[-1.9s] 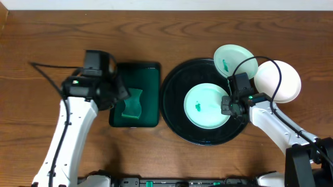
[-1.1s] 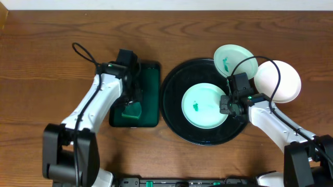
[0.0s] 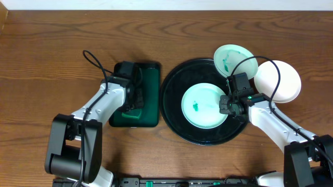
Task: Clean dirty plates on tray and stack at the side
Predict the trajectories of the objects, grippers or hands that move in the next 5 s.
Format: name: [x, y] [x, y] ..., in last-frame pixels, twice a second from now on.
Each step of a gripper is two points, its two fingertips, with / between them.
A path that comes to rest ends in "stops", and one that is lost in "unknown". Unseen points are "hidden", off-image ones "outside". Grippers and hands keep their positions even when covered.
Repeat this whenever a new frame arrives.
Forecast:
green sponge: [132, 104] [131, 103] [130, 95] [128, 91] [128, 90] [127, 89] [132, 90] [146, 90] [161, 90] [173, 92] [180, 96]
mint plate with green spot: [204, 106] [203, 106] [201, 106] [199, 106] [200, 106] [202, 105] [202, 105] [201, 105] [199, 104] [198, 104] [197, 104]
robot's left gripper: [127, 106]/[137, 104] [130, 106]/[131, 106] [126, 88]/[128, 88] [124, 91]/[126, 91] [126, 88]/[127, 88] [124, 88]/[126, 87] [130, 88]/[131, 88] [138, 86]/[139, 86] [154, 83]/[156, 83] [175, 89]/[176, 89] [185, 95]/[186, 95]
robot's right gripper: [226, 105]/[228, 105] [226, 105]/[226, 105] [223, 106]/[223, 106] [217, 103]/[223, 103] [220, 104]/[220, 104] [224, 105]/[226, 105] [224, 101]/[226, 101] [223, 105]/[223, 105] [218, 101]/[222, 102] [219, 102]/[222, 102] [219, 104]/[219, 104]

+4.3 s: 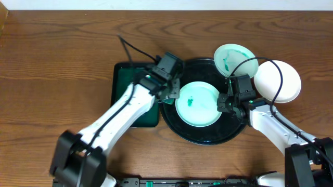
green sponge: [170, 90] [177, 95] [184, 99] [186, 99] [185, 99] [186, 98] [188, 99] [188, 99] [188, 99] [188, 97] [188, 96]
robot's left gripper: [167, 86]/[169, 86] [181, 92]/[183, 92] [185, 97]/[186, 97] [182, 97]/[184, 97] [182, 95]/[183, 95] [181, 93]/[182, 93] [180, 95]/[185, 95] [179, 95]/[187, 95] [183, 95]/[185, 95] [189, 98]/[190, 98] [197, 96]/[198, 96]

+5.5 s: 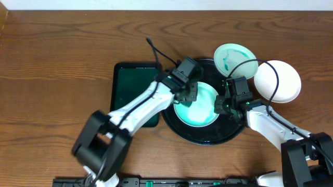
green sponge: [188, 94] [193, 101] [192, 101] [187, 96] [189, 96] [173, 88] [134, 95] [133, 102] stops
robot's left gripper: [186, 91]/[187, 91] [189, 99]/[190, 99] [196, 97]/[197, 97] [184, 96]/[185, 96] [196, 102]/[197, 102] [166, 85]/[167, 85] [130, 94]/[131, 93] [123, 101]/[136, 98] [87, 77]/[105, 67] [82, 78]/[101, 67] [82, 78]/[101, 67]

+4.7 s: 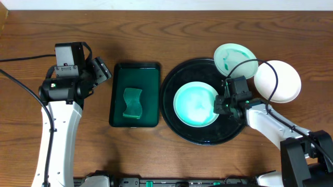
mint plate with green spot: [197, 104] [196, 91] [177, 75] [143, 79] [135, 69] [135, 53] [143, 66] [200, 57] [252, 57] [278, 77] [278, 81]
robot's right gripper: [218, 105]/[218, 105] [220, 88]/[220, 88] [200, 67]/[200, 67] [163, 75]/[163, 75] [153, 56]/[153, 56] [151, 47]/[151, 47] [159, 64]/[159, 64] [214, 46]/[214, 46] [313, 69]/[313, 69] [303, 88]/[303, 88] [267, 67]/[280, 72]

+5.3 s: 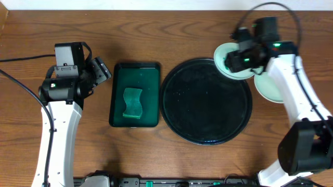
mint plate with green streaks: [236, 61] [236, 61] [233, 64] [230, 66] [228, 68] [227, 68] [227, 69] [227, 69] [227, 69] [224, 73] [205, 90]
robot's right gripper: [225, 63]/[237, 60] [217, 73]/[223, 69] [207, 78]/[207, 78] [178, 98]/[178, 98] [179, 99]/[179, 99] [181, 94]/[190, 89] [245, 63]/[258, 65] [249, 70]/[261, 73] [247, 74]/[254, 75] [244, 73]/[244, 73] [224, 92]/[224, 92]

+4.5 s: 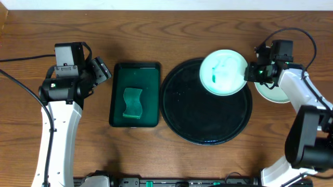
green sponge: [133, 103] [133, 103] [133, 103] [133, 103] [133, 103] [133, 103] [133, 103] [134, 104] [133, 96] [128, 84] [128, 86]
mint plate with green streaks: [224, 73] [205, 90] [202, 93] [201, 93] [200, 93] [200, 93] [200, 93] [200, 93] [199, 93] [198, 96] [198, 96]
robot's left gripper: [82, 78]/[101, 67] [82, 78]/[101, 67] [82, 78]/[101, 66] [82, 78]/[101, 67] [83, 81]/[102, 69] [112, 101]/[125, 96] [127, 103]/[137, 100] [130, 107]/[135, 106] [131, 101]/[132, 100] [124, 85]/[126, 85] [123, 88]/[124, 87]
robot's right gripper: [244, 73]/[244, 73] [224, 92]/[224, 92] [219, 86]/[224, 86] [220, 92]/[223, 92] [222, 91]/[222, 91] [221, 91]/[221, 91] [221, 91]/[221, 91] [220, 92]/[223, 92] [220, 92]/[220, 92] [217, 99]/[223, 100] [218, 93]/[219, 93]

